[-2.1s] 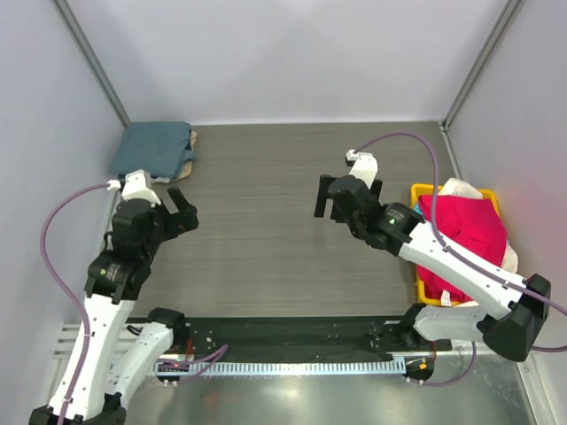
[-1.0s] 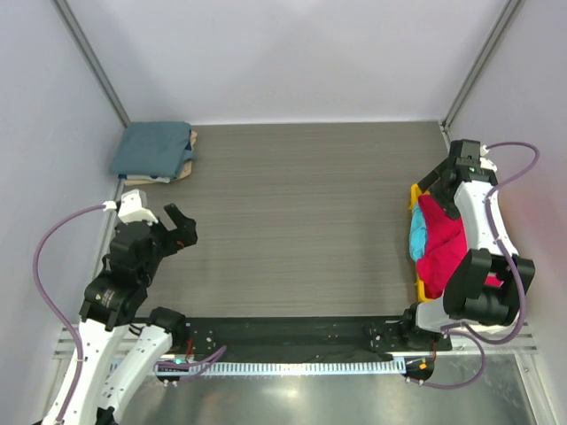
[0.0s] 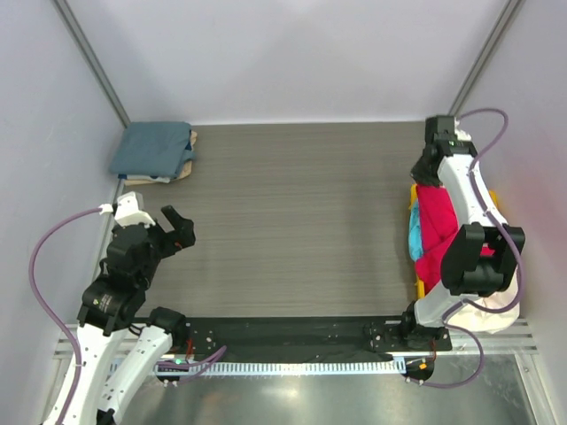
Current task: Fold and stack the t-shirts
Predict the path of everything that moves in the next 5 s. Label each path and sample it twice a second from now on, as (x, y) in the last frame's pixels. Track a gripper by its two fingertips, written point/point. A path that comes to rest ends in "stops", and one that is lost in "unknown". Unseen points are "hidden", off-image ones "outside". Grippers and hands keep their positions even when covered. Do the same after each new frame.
red t-shirt: (455, 241) (326, 157) (291, 180) (291, 180) (291, 180) (291, 180) (309, 198) stops
robot's left gripper: (160, 232)/(191, 220) (159, 232)/(190, 220) (159, 232)/(190, 220) (163, 232)/(193, 221) (160, 233)/(191, 221) (159, 233)/(189, 220) (190, 193)/(215, 178) (242, 163)/(260, 151) (264, 169)/(284, 163) (263, 167)/(275, 163) (260, 166)/(260, 166)
robot's right gripper: (418, 180)/(418, 180) (373, 82)/(373, 82) (402, 210)/(429, 229) (303, 230)/(330, 233) (296, 242)/(313, 241) (319, 241)/(319, 241) (382, 213)/(382, 213) (380, 229)/(380, 229) (377, 231)/(377, 231) stops

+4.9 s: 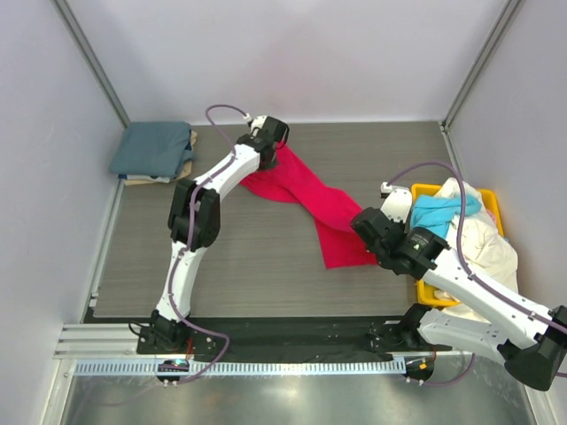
red t-shirt: (312, 199) (300, 189) (277, 209) (282, 223) (307, 232) (313, 234) (313, 234) (305, 230) (281, 217) stops
robot's left gripper: (263, 166)/(263, 166) (188, 124)/(188, 124) (109, 136)/(109, 136) (85, 116)/(85, 116) (209, 105)/(228, 109) (203, 153)/(229, 152) (241, 181)/(260, 176) (225, 164)/(241, 158) (199, 143)/(214, 132) (209, 117)/(234, 104) (235, 266)/(249, 263)
robot's right gripper: (376, 236)/(376, 236) (382, 185)/(382, 185) (401, 168)/(401, 168) (438, 150)/(438, 150) (374, 135)/(400, 141) (358, 142)/(386, 148) (346, 189)/(372, 193) (345, 181)/(370, 186) (334, 179)/(359, 184) (313, 175)/(339, 177) (336, 211)/(362, 217)

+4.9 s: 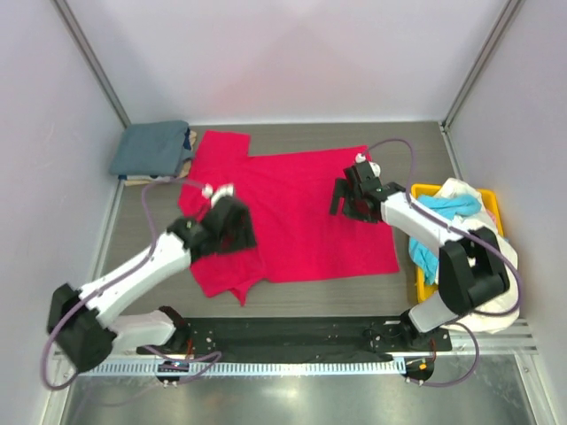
red t-shirt: (280, 215) (280, 215) (280, 215) (280, 214) (280, 213) (277, 213) (274, 220) (273, 223) (273, 217) (271, 204) (270, 199)
robot's left gripper: (236, 245)/(255, 240) (222, 308)/(234, 304) (223, 301)/(240, 294) (233, 288)/(243, 283) (244, 277)/(244, 277) (224, 272)/(224, 272) (214, 294)/(214, 294) (216, 292)/(216, 292) (213, 276)/(213, 276) (216, 232)/(216, 232) (217, 208)/(217, 208)
robot's right gripper: (333, 212)/(359, 217) (339, 210)/(366, 217) (340, 210)/(366, 217) (340, 211)/(367, 219) (341, 213)/(367, 220) (352, 220)/(379, 230) (358, 270)/(383, 282) (361, 289)/(366, 291) (362, 275)/(362, 275) (367, 225)/(367, 225) (366, 218)/(366, 218)

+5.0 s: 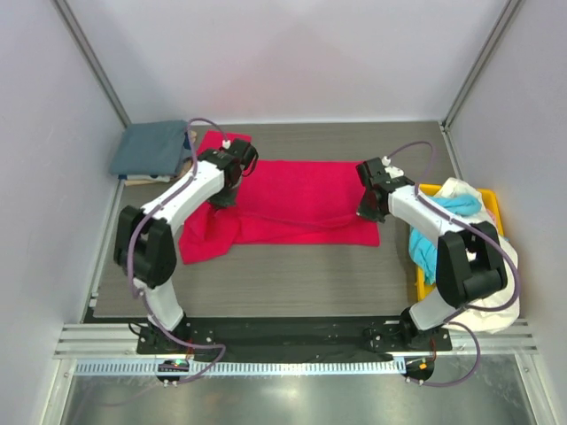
red t-shirt: (270, 199) (270, 197) (270, 197) (270, 197) (271, 196) (273, 202) (273, 226) stops
robot's left gripper: (217, 207)/(217, 207) (205, 180)/(218, 187) (174, 219)/(199, 207) (181, 264)/(197, 245) (185, 246)/(185, 246) (165, 239)/(165, 239) (151, 257)/(163, 234) (175, 188)/(194, 174) (198, 152)/(216, 145) (203, 153)/(221, 147) (210, 159)/(226, 154)
robot's right gripper: (366, 218)/(366, 218) (354, 197)/(375, 206) (367, 211)/(391, 225) (361, 232)/(381, 244) (370, 233)/(370, 233) (390, 229)/(390, 230) (386, 230)/(406, 248) (375, 210)/(397, 225) (374, 210)/(397, 223) (373, 214)/(397, 226) (375, 217)/(399, 228)

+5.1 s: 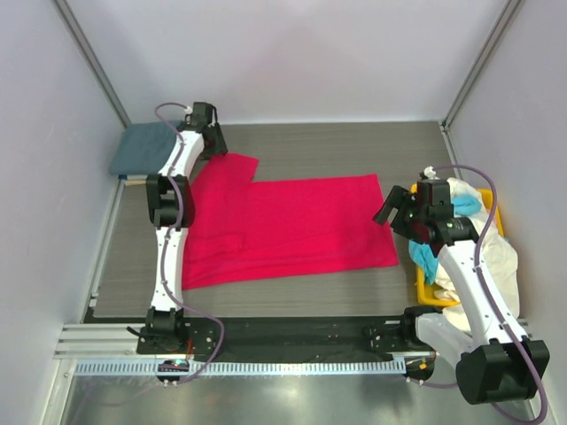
red t-shirt: (273, 227) (273, 227) (273, 227) (273, 227) (273, 227) (273, 227) (276, 229) (282, 235) (283, 242) stops
robot's left gripper: (212, 159)/(224, 154) (220, 157)/(220, 157) (220, 156)/(220, 156) (220, 157)/(220, 157) (220, 156)/(220, 156) (220, 159)/(220, 159) (209, 166)/(209, 166) (208, 201)/(208, 201) (194, 230)/(194, 230) (190, 241)/(190, 241) (181, 256)/(193, 249)
robot's right gripper: (375, 218)/(399, 229) (364, 190)/(389, 201) (355, 157)/(378, 165) (364, 167)/(381, 173) (368, 172)/(377, 174) (370, 174)/(370, 174) (372, 174)/(372, 174) (375, 187)/(375, 187) (380, 191)/(380, 191) (385, 206)/(385, 206) (379, 206)/(399, 216)

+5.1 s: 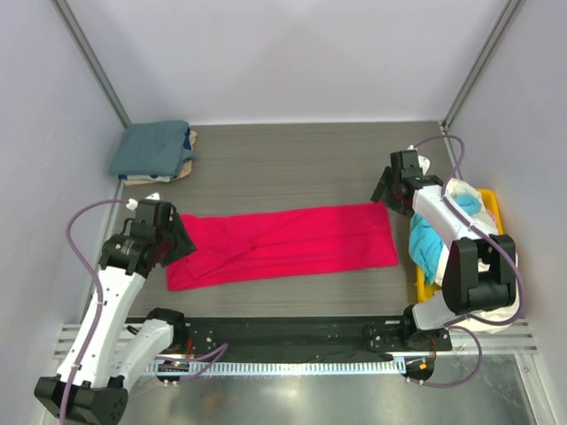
red t-shirt: (282, 245) (282, 245) (281, 238) (283, 236) (289, 243) (288, 242) (290, 231) (293, 209) stops
robot's left gripper: (182, 255)/(195, 248) (204, 262)/(214, 256) (224, 232)/(232, 228) (283, 169)/(290, 166) (265, 153)/(277, 148) (206, 208)/(223, 205) (194, 232)/(212, 229) (197, 231)/(214, 228) (204, 232)/(221, 229) (226, 263)/(240, 258) (236, 280)/(249, 276)
robot's right gripper: (376, 201)/(397, 210) (337, 221)/(356, 223) (320, 229)/(338, 232) (264, 286)/(283, 284) (273, 246)/(298, 243) (287, 191)/(309, 190) (286, 174)/(306, 174) (283, 147)/(304, 150) (292, 142)/(317, 145) (328, 253)/(354, 258) (322, 279)/(344, 284)

